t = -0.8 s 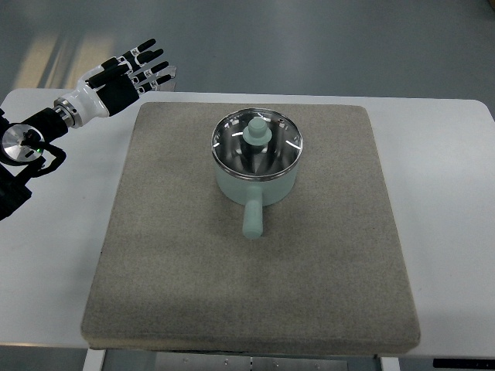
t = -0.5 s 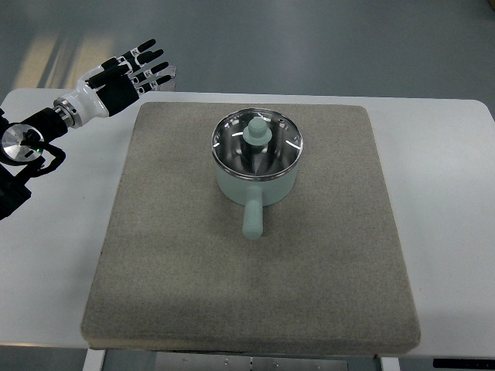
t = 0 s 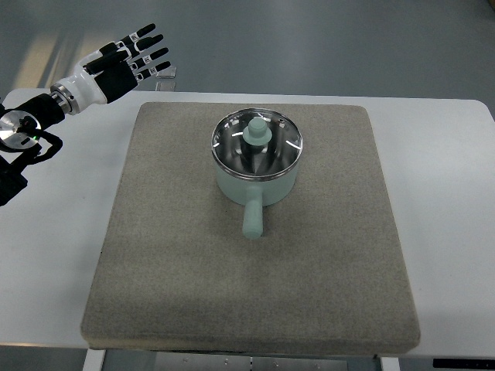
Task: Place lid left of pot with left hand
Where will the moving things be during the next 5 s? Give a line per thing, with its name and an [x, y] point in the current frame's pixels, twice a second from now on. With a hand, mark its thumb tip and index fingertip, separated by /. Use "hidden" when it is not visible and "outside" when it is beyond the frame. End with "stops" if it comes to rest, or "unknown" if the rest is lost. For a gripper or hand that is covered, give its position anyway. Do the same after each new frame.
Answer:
black and white robot hand: [127, 54]/[154, 26] [134, 59]/[159, 29] [168, 73]/[201, 37] [202, 88]/[243, 45] [235, 102]/[284, 53] [238, 116]/[286, 75] [241, 129]/[287, 97] [244, 140]/[287, 116] [249, 138]/[277, 124] [252, 137]/[273, 126] [253, 134]/[272, 125]

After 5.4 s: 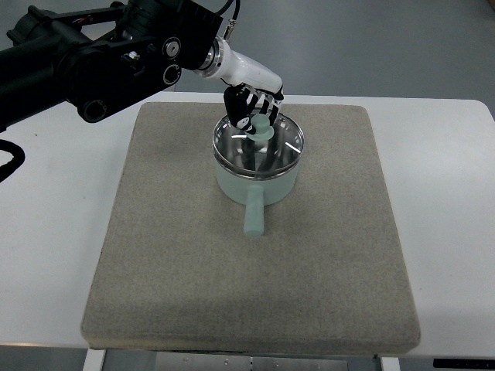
glass lid with mint green knob: [258, 141] [243, 103] [214, 114] [183, 137] [158, 156] [161, 155] stops
black and white robot hand: [254, 132]/[271, 124] [236, 94]/[253, 84] [207, 106]/[223, 95] [175, 131]/[190, 120] [150, 151]/[164, 139] [155, 146]/[168, 130] [164, 127]/[172, 89] [171, 105]/[173, 54] [170, 76]/[167, 36] [154, 61]/[160, 37] [142, 52]/[152, 32]

